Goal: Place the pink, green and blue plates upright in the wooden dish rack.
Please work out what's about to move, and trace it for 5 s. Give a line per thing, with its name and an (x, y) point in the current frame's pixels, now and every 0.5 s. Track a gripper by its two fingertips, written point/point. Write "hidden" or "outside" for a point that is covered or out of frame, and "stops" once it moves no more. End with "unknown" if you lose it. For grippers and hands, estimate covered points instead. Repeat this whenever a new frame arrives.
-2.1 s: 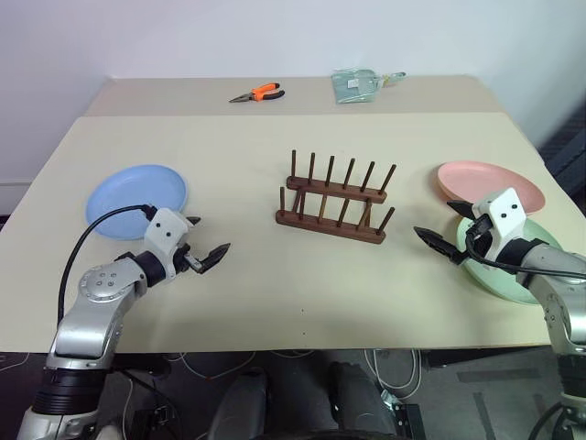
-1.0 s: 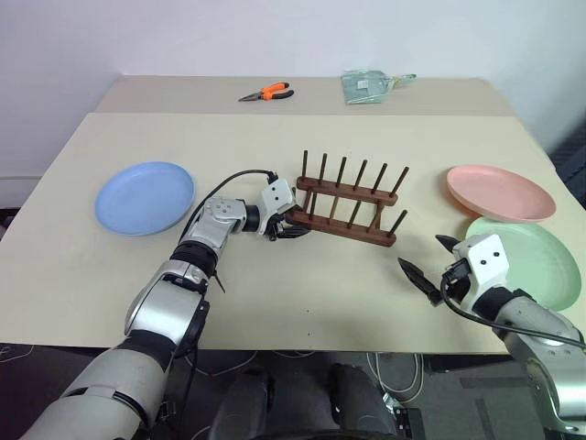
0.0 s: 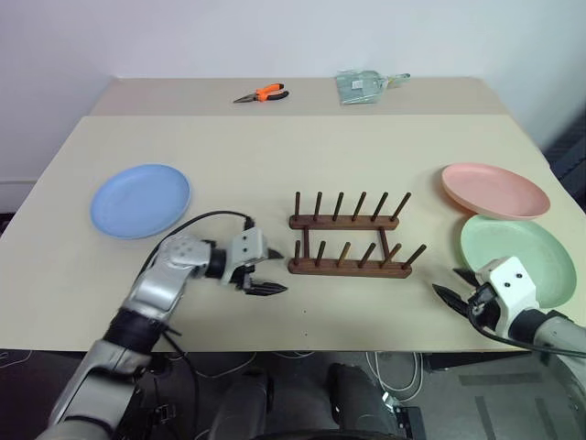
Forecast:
wooden dish rack: (352, 241) (358, 233) (354, 201) stops
pink plate: (495, 191) (503, 195) (497, 194) (498, 193) (503, 160) (476, 110) (422, 123) (420, 156) (418, 166) stops
green plate: (518, 260) (525, 265) (520, 263) (521, 262) (517, 259) (517, 259) (523, 263) (527, 265) (526, 265) (541, 179) (448, 96)
left gripper: (284, 257)/(288, 289) (313, 271)/(316, 278) (311, 235)/(315, 240) (318, 243)/(322, 249) (324, 243)/(328, 249) (313, 242)/(317, 248) (310, 240)/(315, 246) (312, 243)/(317, 249) (321, 248)/(325, 254) (323, 250)/(327, 257) (306, 244)/(310, 250)
right gripper: (431, 284)/(452, 269) (389, 271)/(395, 267) (407, 228)/(414, 221) (483, 202)/(495, 188) (495, 188)/(499, 182) (457, 147)/(466, 141) (415, 145)/(427, 138) (459, 157)/(487, 146) (484, 224)/(502, 214) (501, 190)/(509, 183) (437, 88)/(449, 83)

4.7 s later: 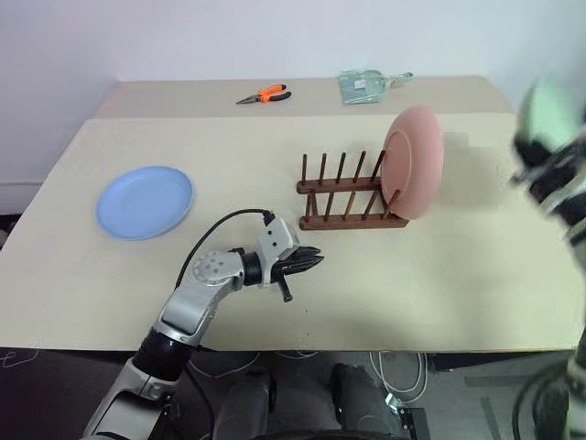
green plate: (551, 124) (380, 77) (370, 125) (360, 163) (366, 164) (371, 164) (361, 163) stops
blue plate: (145, 203) (146, 200) (141, 202) (136, 204) (140, 201) (166, 179) (245, 124) (257, 115) (295, 111) (315, 132) (317, 156)
left gripper: (320, 250)/(324, 258) (297, 239)/(300, 246) (297, 238)/(301, 244) (264, 215)/(279, 222) (148, 197)/(163, 206) (129, 196)/(132, 203) (194, 125)/(196, 134) (133, 41)/(144, 46) (194, 152)/(210, 163) (243, 216)/(261, 231) (253, 217)/(270, 233)
right gripper: (515, 137)/(526, 131) (385, 55)/(398, 51) (381, 68)/(404, 64) (364, 83)/(400, 64) (279, 171)/(306, 116) (245, 220)/(263, 164) (256, 195)/(263, 147) (253, 175)/(251, 159) (288, 127)/(295, 123) (304, 118)/(315, 116) (345, 93)/(375, 77)

